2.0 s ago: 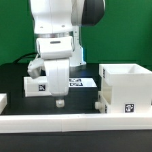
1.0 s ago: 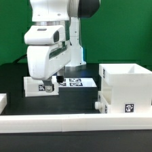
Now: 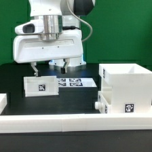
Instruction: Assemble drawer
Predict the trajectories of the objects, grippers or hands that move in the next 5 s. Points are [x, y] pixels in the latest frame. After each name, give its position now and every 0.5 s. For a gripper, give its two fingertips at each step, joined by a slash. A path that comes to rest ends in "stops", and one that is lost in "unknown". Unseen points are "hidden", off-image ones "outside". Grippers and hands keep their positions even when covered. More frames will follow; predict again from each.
small white drawer with knob: [41, 86] [41, 86] [41, 86] [41, 86] [41, 86] [42, 86] [48, 85] [54, 84] [61, 84] [66, 85] [73, 86]
gripper: [40, 76]/[60, 74] [41, 77]/[62, 75] [43, 78]/[63, 76] [45, 87]/[64, 85] [47, 88]/[63, 86] [54, 87]/[56, 87] [60, 84]/[61, 84] [71, 81]/[72, 81] [70, 82]/[71, 82] [67, 82]/[68, 82] [67, 83]/[67, 83]

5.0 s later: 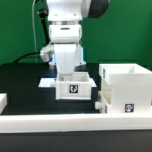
small white drawer with knob: [73, 86] [76, 87] [79, 88] [83, 88] [87, 89] [89, 90] [90, 90] [91, 90] [93, 90] [98, 90] [100, 90]
gripper: [67, 83]/[67, 83] [69, 84]/[69, 84] [71, 85]/[71, 84] [75, 86]/[75, 86] [78, 86]/[78, 86] [80, 87]/[80, 87] [81, 88]/[81, 87] [81, 88]/[81, 87] [82, 88]/[82, 87] [87, 88]/[87, 87] [89, 88]/[88, 87]

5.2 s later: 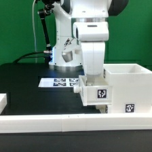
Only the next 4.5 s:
small white drawer with knob: [100, 90] [100, 90] [100, 90] [100, 90] [100, 90] [100, 90] [103, 90] [109, 90] [116, 89] [122, 89]
gripper: [90, 88]/[88, 83] [84, 77]/[83, 69] [74, 69]/[74, 62] [60, 81]/[61, 73] [63, 95]/[63, 84] [71, 99]/[70, 88] [78, 99]/[76, 88] [87, 98]/[84, 88] [97, 99]/[93, 88] [94, 99]/[90, 88]

